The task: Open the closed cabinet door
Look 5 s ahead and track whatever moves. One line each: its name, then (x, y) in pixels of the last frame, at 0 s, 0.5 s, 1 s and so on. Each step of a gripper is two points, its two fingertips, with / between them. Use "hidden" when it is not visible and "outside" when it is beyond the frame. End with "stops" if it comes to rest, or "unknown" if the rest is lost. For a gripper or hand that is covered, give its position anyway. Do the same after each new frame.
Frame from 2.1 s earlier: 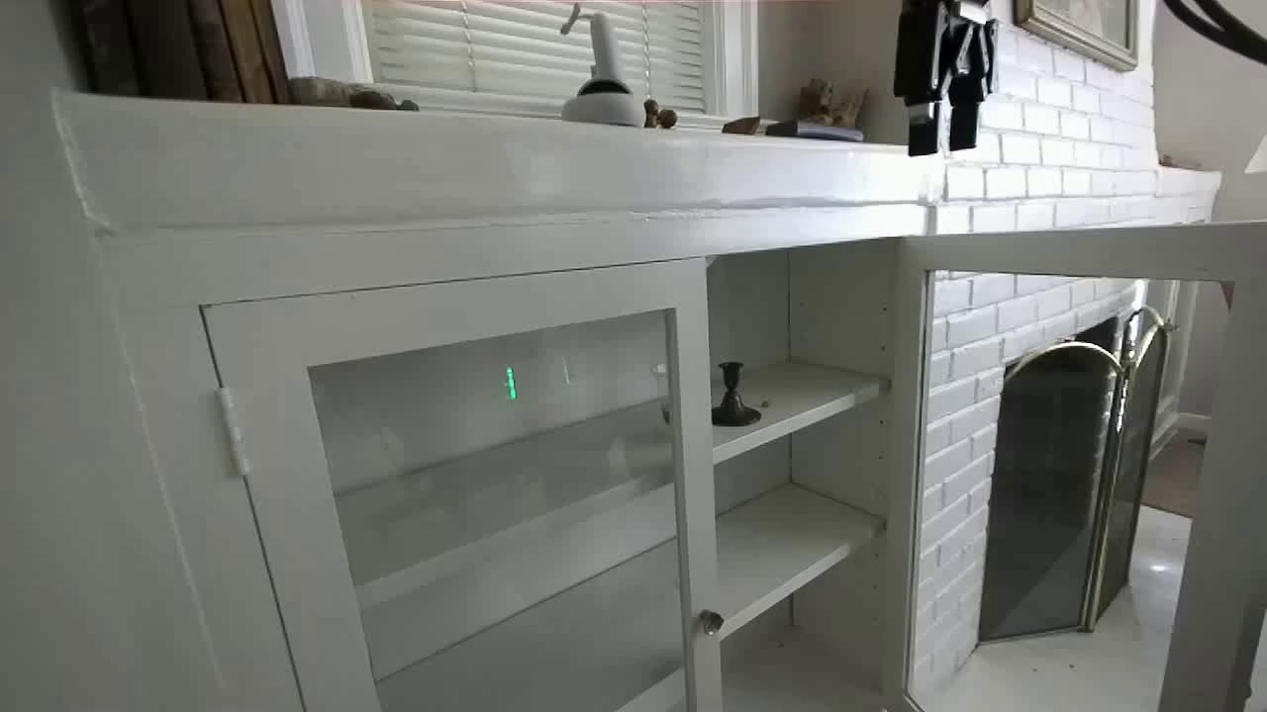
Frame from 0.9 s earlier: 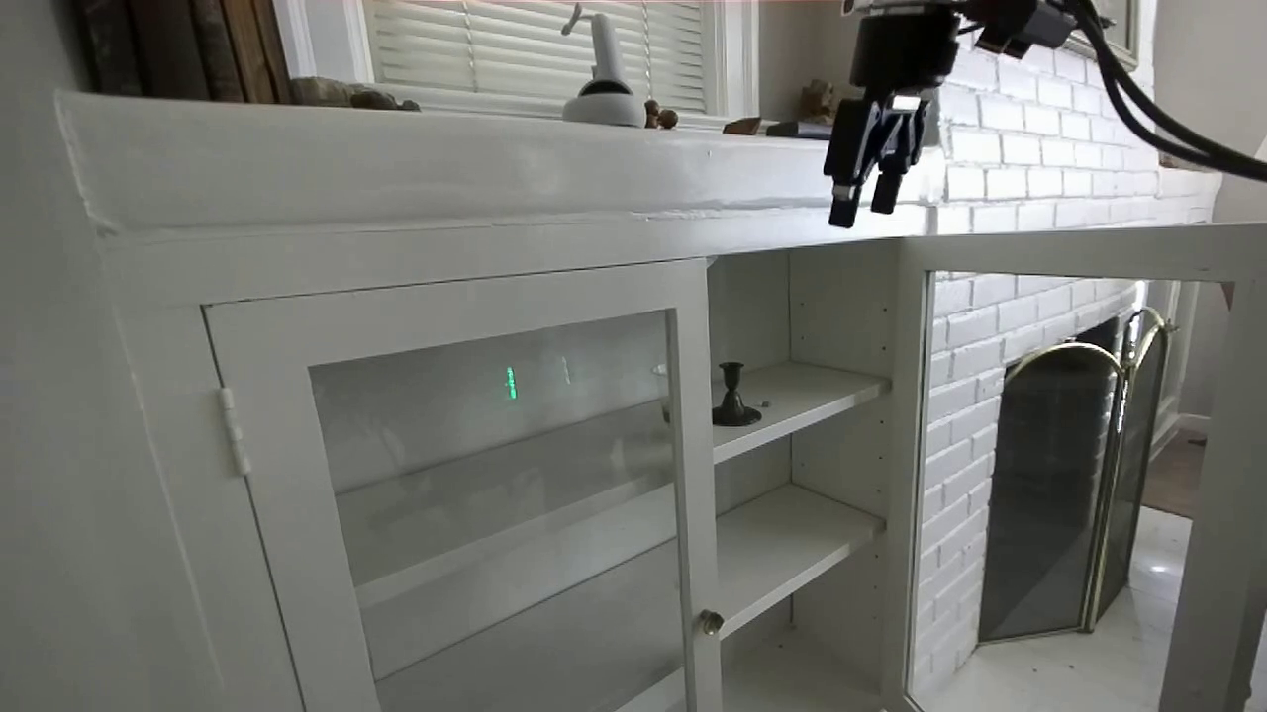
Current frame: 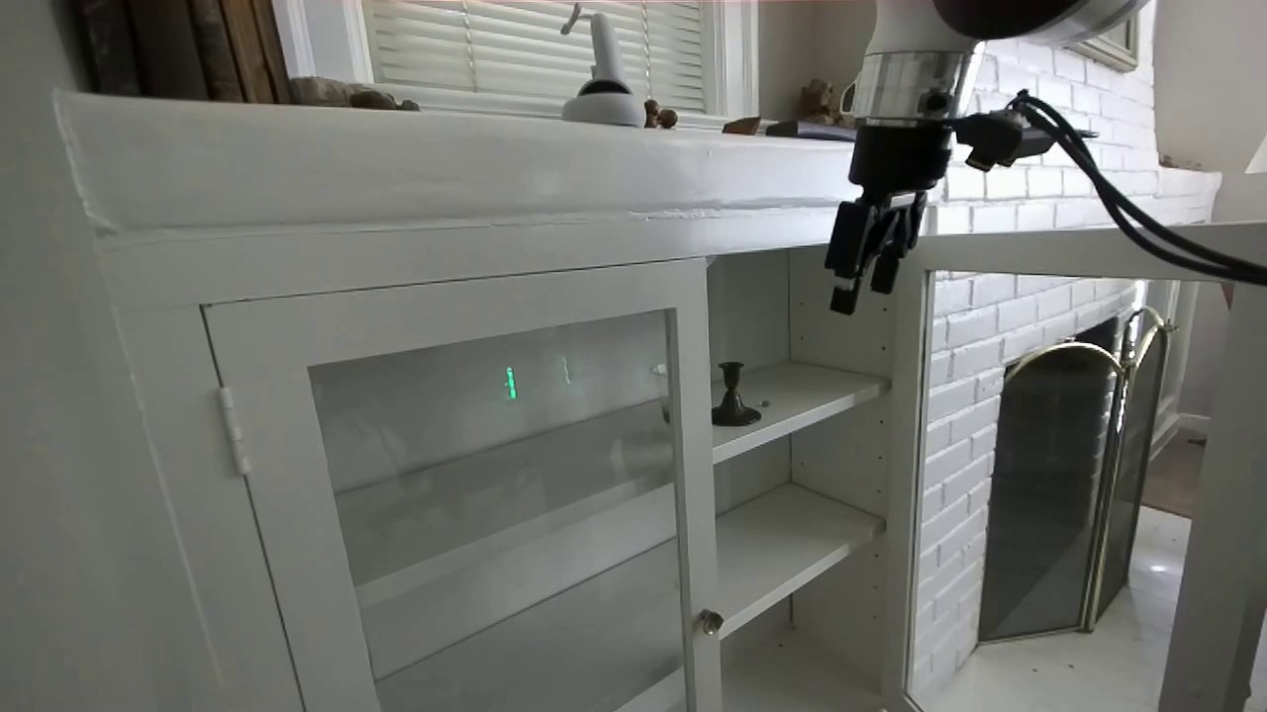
gripper: (879, 290)/(843, 310) (834, 299)/(803, 326) (808, 320)/(784, 351) (803, 320)/(780, 352) (784, 319)/(774, 360) (776, 323)/(781, 369) (788, 298)/(804, 341) (762, 279)/(779, 318) (747, 299)/(766, 336) (724, 318)/(742, 355) (723, 320)/(741, 356)

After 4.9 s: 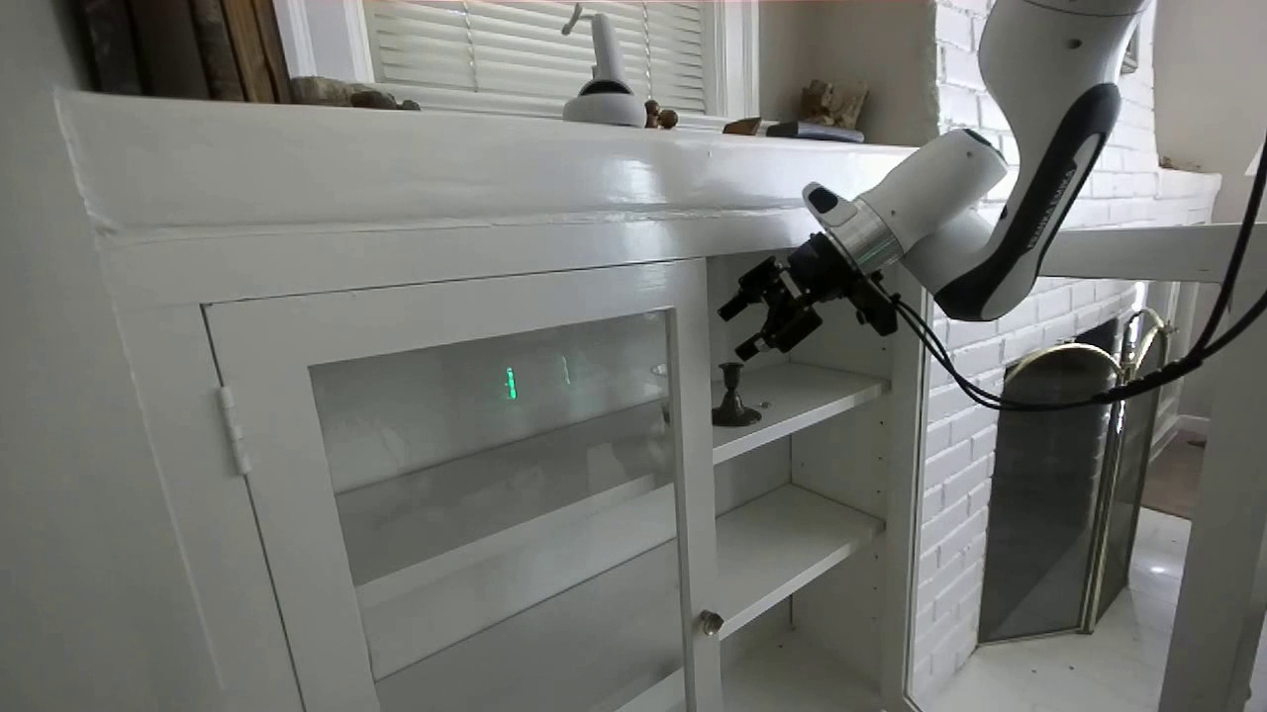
white glass-paned cabinet door: (495, 506) (495, 506) (495, 506) (497, 507) (506, 508) (511, 509) (519, 511) (544, 516) (585, 525) (637, 540) (686, 562)
gripper: (723, 320)/(741, 356) (697, 321)/(710, 360) (669, 339)/(687, 383) (670, 348)/(696, 394) (686, 358)/(726, 405) (694, 363)/(739, 408) (711, 373)/(758, 410) (746, 388)/(803, 416) (827, 440)/(949, 447) (913, 478)/(1087, 470) (975, 503)/(1200, 499)

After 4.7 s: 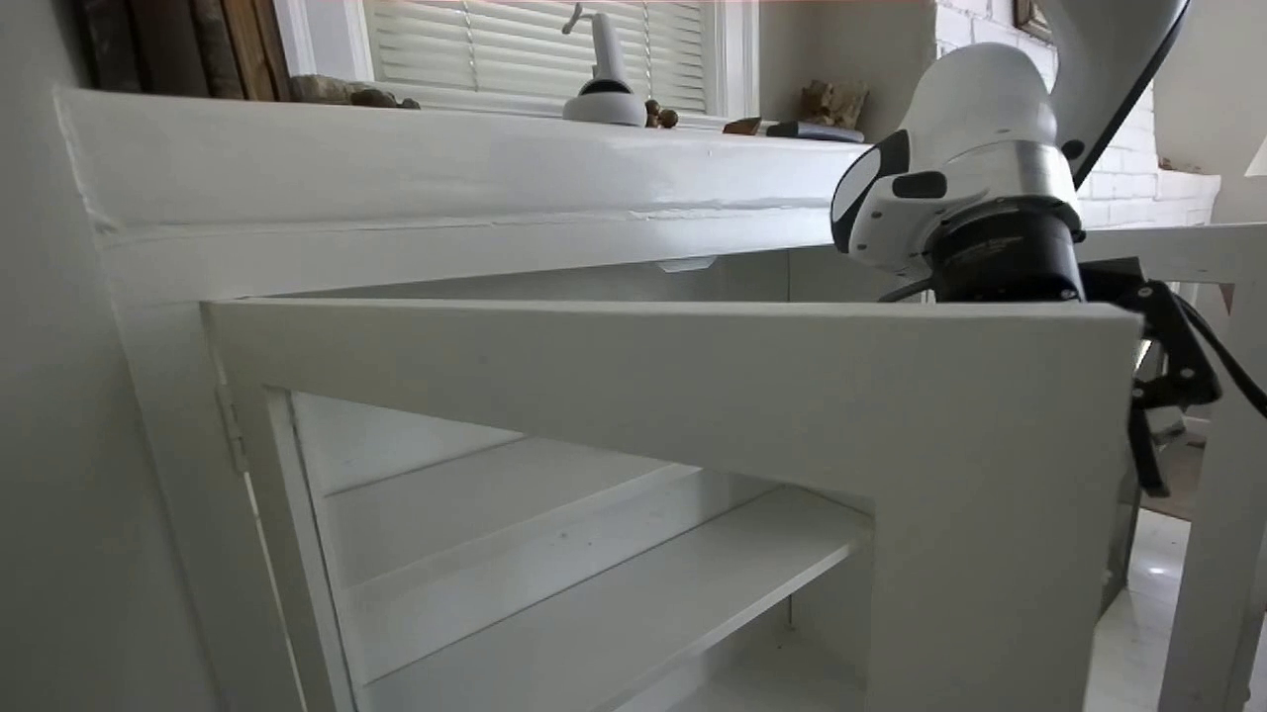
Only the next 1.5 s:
white glass-paned cabinet door: (665, 550) (704, 574) (717, 581) (718, 580)
gripper: (951, 500)/(1148, 493) (945, 493)/(1166, 500) (887, 539)/(1009, 582) (905, 445)/(985, 469)

